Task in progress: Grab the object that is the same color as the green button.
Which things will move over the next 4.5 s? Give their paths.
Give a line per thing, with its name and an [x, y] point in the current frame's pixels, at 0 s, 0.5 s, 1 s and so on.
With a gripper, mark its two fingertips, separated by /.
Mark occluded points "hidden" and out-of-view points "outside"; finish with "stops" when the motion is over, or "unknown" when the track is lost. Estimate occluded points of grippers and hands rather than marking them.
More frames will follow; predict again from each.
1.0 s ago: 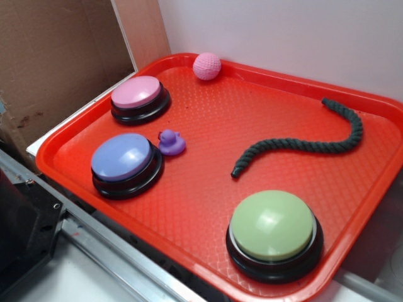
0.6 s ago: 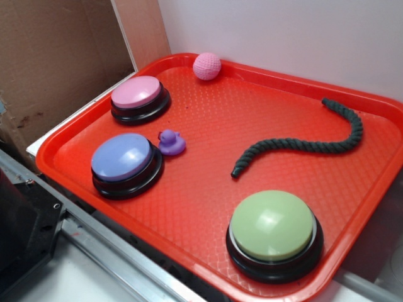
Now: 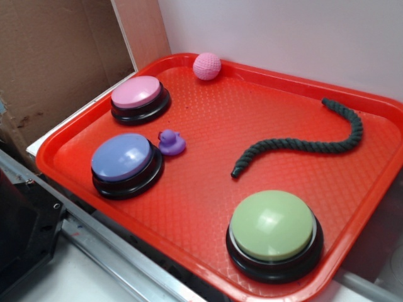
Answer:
dark green rope: [311, 144] [311, 144] [311, 144] [311, 144] [311, 144] [311, 144] [311, 144] [310, 144] [286, 131] [236, 104]
robot's right gripper: outside outside outside/[280, 1] [283, 32]/[287, 66] [291, 94]/[286, 126] [289, 113]/[274, 142] [285, 121]/[271, 153] [279, 131]/[266, 162] [260, 135]/[255, 150] [209, 100]/[211, 109]

